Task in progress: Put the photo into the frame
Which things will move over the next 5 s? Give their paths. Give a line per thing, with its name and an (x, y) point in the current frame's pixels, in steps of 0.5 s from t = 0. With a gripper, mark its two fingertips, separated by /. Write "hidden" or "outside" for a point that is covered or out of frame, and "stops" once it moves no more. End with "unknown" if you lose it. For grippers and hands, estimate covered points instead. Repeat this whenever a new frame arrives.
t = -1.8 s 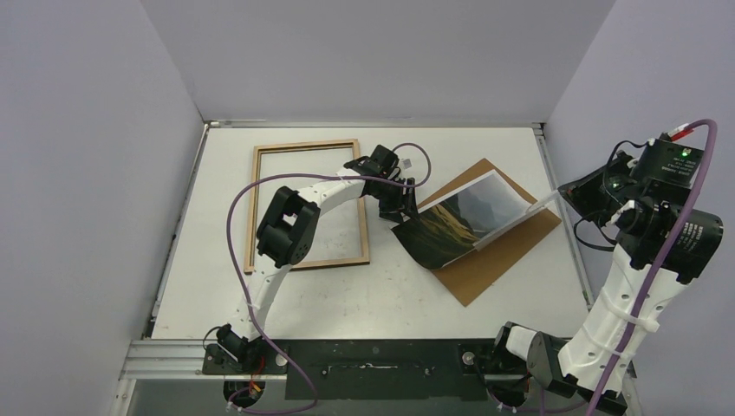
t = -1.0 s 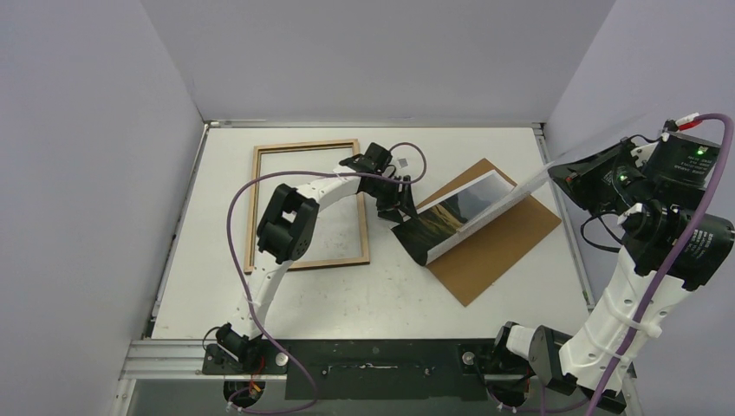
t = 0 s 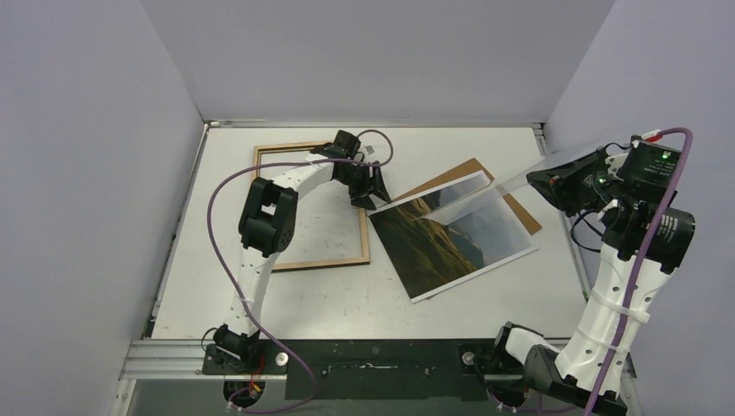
clear plastic sheet: (512, 184) (496, 198) (481, 208) (480, 202) (480, 199) (475, 196) (459, 188) (433, 179) (385, 191) (370, 208) (377, 213)
robot's left gripper: (376, 208)/(390, 202) (376, 182)/(392, 179) (384, 166)/(397, 185) (424, 178)/(432, 213) (441, 192)/(443, 204) (444, 190)/(444, 193) (431, 163)/(432, 166) (402, 135)/(403, 137) (373, 145)/(374, 148) (359, 157)/(359, 160) (353, 155)/(352, 159)
robot's right gripper: (530, 175)/(531, 178) (527, 188)/(529, 191) (523, 191)/(523, 194) (521, 186)/(521, 189) (513, 186)/(513, 189) (511, 175)/(510, 201) (518, 130)/(520, 170) (452, 99)/(477, 99) (417, 148)/(440, 119) (410, 213)/(416, 191) (415, 213)/(416, 208)

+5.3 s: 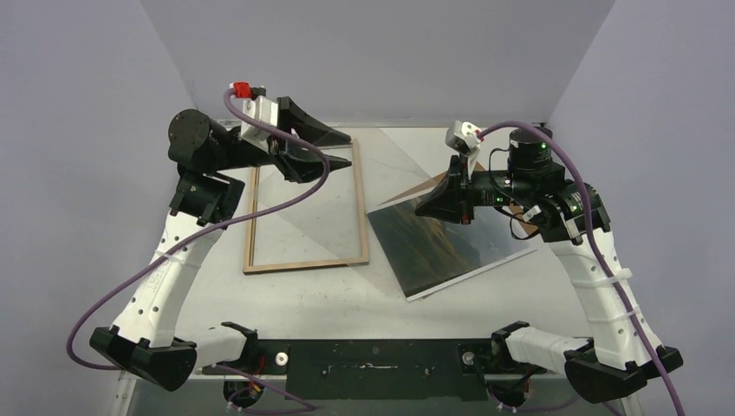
clear plastic sheet: (385, 213) (400, 207) (406, 156) (387, 136) (354, 139) (340, 158) (325, 174) (321, 181) (316, 188) (318, 194) (321, 200)
wooden picture frame: (307, 205) (307, 205) (307, 205) (307, 205) (307, 204) (312, 204) (323, 205) stops
brown backing board: (452, 223) (452, 223) (452, 223) (452, 223) (453, 223) (457, 223) (467, 224) stops
robot's left gripper: (350, 138)/(350, 159) (298, 125)/(329, 156) (267, 141)/(305, 149) (234, 184)/(260, 168) (246, 199)/(258, 190) (255, 195)/(260, 192) (265, 197)/(270, 193) (246, 195)/(255, 186) (242, 192)/(251, 184) (245, 195)/(254, 187) (253, 196)/(261, 186)
robot's right gripper: (415, 208)/(416, 206) (409, 203)/(410, 201) (409, 154)/(411, 153) (407, 120)/(409, 121) (382, 113)/(383, 114) (366, 137)/(368, 138) (352, 146)/(354, 147) (333, 167)/(334, 169) (326, 166)/(327, 168) (334, 177)/(335, 179) (345, 191)/(347, 193)

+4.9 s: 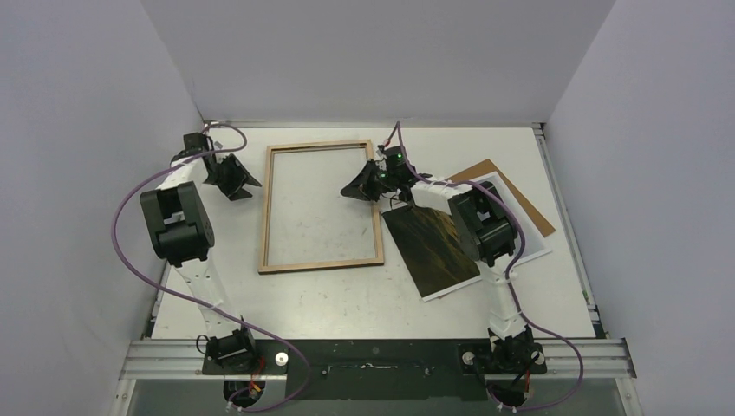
robot's right gripper: (343, 191)/(344, 192) (347, 191)/(349, 192) (350, 192)/(351, 193) (346, 181)/(347, 183) (344, 171)/(345, 173) (345, 182)/(346, 183) (342, 176)/(343, 177) (342, 177)/(343, 179) (345, 186)/(346, 187) (346, 188)/(347, 189) (344, 187)/(349, 193)

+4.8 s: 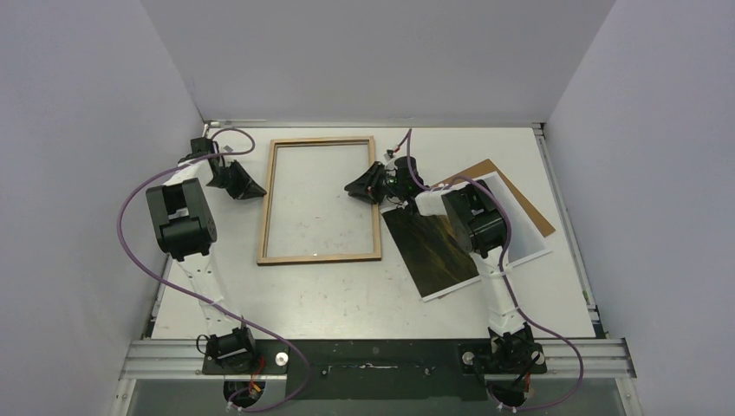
robot's left gripper: (264, 194)/(266, 193) (264, 196)/(267, 192) (263, 198)/(268, 192) (262, 199)/(269, 190) (260, 199)/(270, 188) (216, 180)/(245, 163) (194, 190)/(223, 170) (341, 189)/(365, 196) (423, 221)/(437, 227) (427, 238)/(437, 243) (424, 236)/(433, 241)
robot's right gripper: (345, 189)/(349, 193) (344, 183)/(352, 193) (356, 184)/(369, 195) (364, 185)/(378, 194) (371, 187)/(388, 193) (377, 185)/(394, 190) (468, 169)/(489, 180) (505, 226)/(525, 243) (496, 245)/(513, 266) (486, 263)/(500, 286) (485, 270)/(495, 292)

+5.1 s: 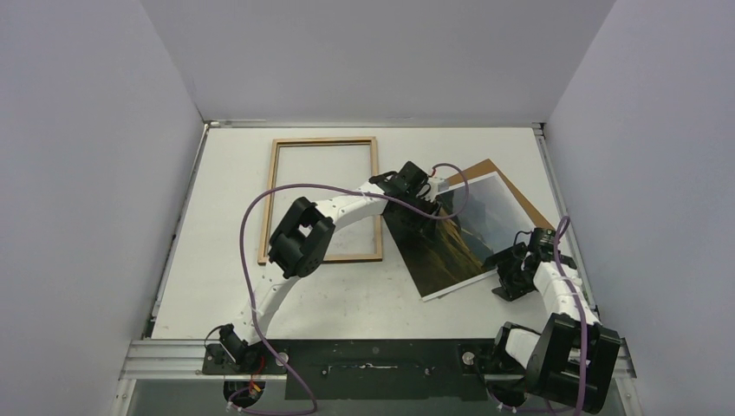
landscape photo: (465, 232) (463, 229) (462, 225) (461, 221) (463, 216) (468, 205) (464, 204) (457, 202) (453, 200) (453, 194) (459, 171)
robot's left gripper: (424, 236)/(433, 241) (420, 235)/(429, 239) (420, 234)/(427, 238) (420, 234)/(428, 238) (411, 215)/(422, 219) (415, 173)/(428, 182) (456, 200)/(465, 216) (455, 201)/(463, 215) (457, 210)/(464, 224) (458, 215)/(462, 224) (436, 164)/(449, 177)
robot's right gripper: (484, 268)/(494, 290) (479, 251)/(488, 271) (476, 236)/(482, 255) (484, 240)/(485, 243) (493, 222)/(494, 224) (506, 204)/(507, 206) (500, 205)/(502, 208) (498, 207)/(499, 209) (494, 206)/(494, 209) (494, 200)/(495, 203) (478, 152)/(480, 154)

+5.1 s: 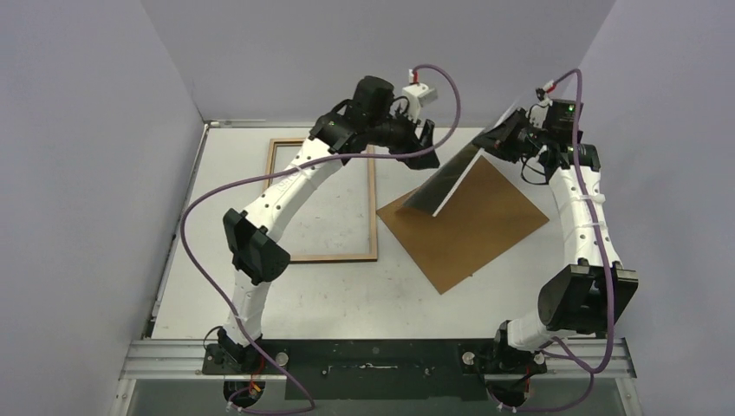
landscape photo: (459, 168) (440, 153) (424, 165) (436, 171) (441, 171) (440, 171) (440, 171) (439, 170) (439, 166) (419, 134) (394, 105)
robot's left gripper: (426, 153)/(440, 165) (371, 127)/(391, 133) (349, 135)/(370, 138) (389, 149)/(411, 159) (419, 154)/(436, 172) (430, 169)/(438, 182) (425, 171)/(433, 184) (427, 174)/(428, 177) (417, 167)/(419, 169) (399, 126)/(401, 128) (380, 102)/(382, 104)
robot's right gripper: (475, 142)/(476, 144) (447, 152)/(449, 152) (442, 160)/(444, 160) (456, 146)/(458, 147) (465, 147)/(467, 149) (464, 152)/(466, 154) (465, 154)/(467, 157) (461, 155)/(464, 160) (469, 119)/(484, 151) (480, 89)/(497, 113) (445, 94)/(456, 112)

